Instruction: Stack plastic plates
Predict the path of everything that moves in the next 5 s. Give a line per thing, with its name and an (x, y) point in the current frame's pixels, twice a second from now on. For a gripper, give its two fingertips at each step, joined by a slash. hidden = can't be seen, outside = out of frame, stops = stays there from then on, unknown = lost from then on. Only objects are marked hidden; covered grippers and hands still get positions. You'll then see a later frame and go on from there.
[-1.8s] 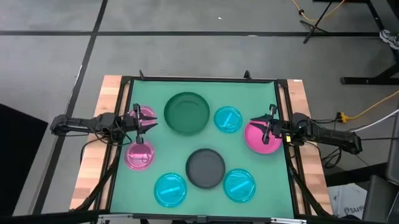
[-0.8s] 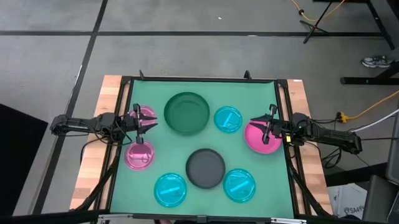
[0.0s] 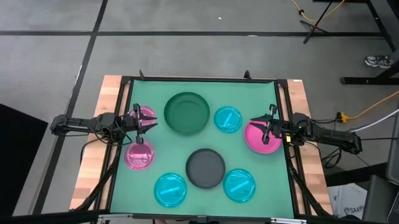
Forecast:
robot's right gripper: (250, 123)/(250, 120) (250, 121)/(251, 118) (252, 118)/(254, 111) (256, 111)/(261, 101) (264, 105)/(268, 95) (256, 103)/(260, 92) (252, 113)/(252, 102) (255, 111)/(253, 101) (257, 120)/(253, 112) (256, 124)/(252, 116) (256, 125)/(252, 118)

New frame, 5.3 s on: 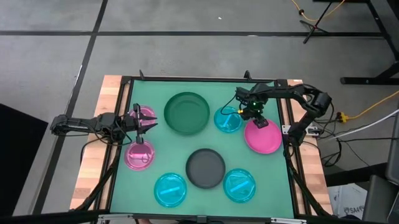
opaque pink plate: (263, 136) (264, 136) (264, 137) (265, 138) (265, 141) (264, 143) (262, 139) (239, 124) (220, 116) (201, 107) (192, 106)
robot's right gripper: (256, 125)/(252, 119) (255, 123)/(253, 120) (254, 123)/(254, 122) (257, 124)/(257, 124) (258, 126)/(258, 126) (257, 128)/(257, 128) (254, 124)/(254, 124) (238, 107)/(238, 107) (220, 96)/(220, 96) (204, 87)/(204, 87) (200, 93)/(200, 93)

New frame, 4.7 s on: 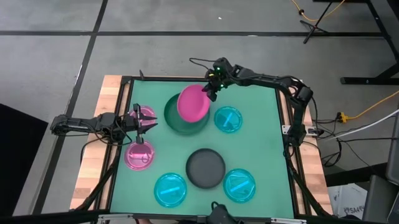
opaque pink plate: (193, 103) (191, 107) (190, 111) (190, 111) (190, 111) (188, 111) stops
robot's left gripper: (157, 119)/(158, 124) (157, 119)/(158, 124) (157, 119)/(158, 124) (157, 119)/(158, 124) (157, 119)/(158, 124) (157, 119)/(158, 124) (157, 118)/(157, 123) (152, 113)/(152, 118) (159, 113)/(159, 117) (179, 118)/(179, 122) (193, 135)/(194, 138)
robot's right gripper: (202, 90)/(202, 90) (199, 95)/(199, 95) (199, 97)/(199, 97) (199, 97)/(199, 97) (199, 96)/(199, 95) (199, 96)/(200, 94) (199, 96)/(200, 94) (200, 96)/(200, 94) (216, 96)/(216, 94) (230, 114)/(229, 112) (240, 123)/(239, 120)

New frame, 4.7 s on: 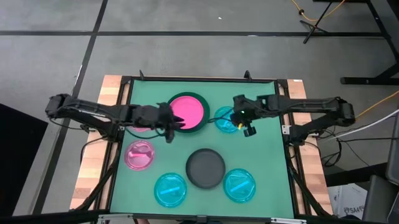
dark gray plate: (206, 168) (206, 168) (206, 168) (206, 168) (206, 168) (206, 168) (206, 168) (206, 168) (206, 168) (213, 164) (215, 161)
robot's left gripper: (184, 121)/(186, 124) (194, 144)/(196, 146) (194, 148)/(197, 150) (196, 143)/(199, 144) (198, 137)/(201, 138) (198, 146)/(201, 147) (197, 149)/(200, 150) (197, 149)/(200, 150) (196, 154)/(199, 155) (198, 155)/(199, 155) (201, 152)/(201, 152)
robot's right gripper: (234, 119)/(234, 117) (242, 124)/(241, 122) (240, 126)/(240, 123) stops

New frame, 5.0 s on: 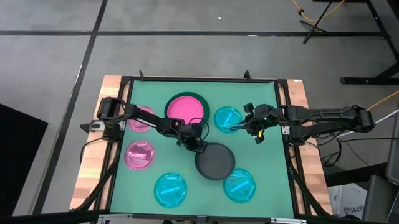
dark gray plate: (215, 161) (208, 139) (200, 118) (195, 113) (186, 108) (185, 109) (185, 111) (185, 112) (187, 114) stops
robot's left gripper: (201, 152)/(201, 152) (199, 131)/(199, 131) (188, 108)/(188, 108) (182, 102)/(182, 103) (173, 98)/(174, 98) (170, 102)/(170, 102) (171, 102)/(172, 102) (172, 103)/(175, 104) (174, 102)/(177, 104) (175, 101)/(178, 103) (172, 92)/(175, 95)
robot's right gripper: (239, 127)/(238, 125) (239, 127)/(238, 124) (238, 126)/(237, 124) (238, 126)/(238, 124) (238, 126)/(238, 124) (238, 126)/(238, 124) (238, 126)/(238, 124) (238, 126)/(238, 124) (238, 126)/(238, 124) (235, 119)/(234, 117) (235, 113)/(236, 109)

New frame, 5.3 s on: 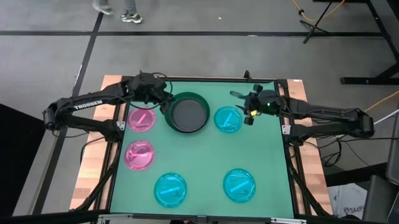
robot's left gripper: (173, 96)/(175, 100) (177, 106)/(178, 110) stops
robot's right gripper: (236, 105)/(239, 98) (237, 101)/(239, 95) (236, 106)/(238, 100) (236, 111)/(238, 105) (236, 114)/(237, 109) (236, 115)/(237, 110) (236, 115)/(237, 110) (236, 114)/(237, 111) (236, 112)/(236, 112) stops

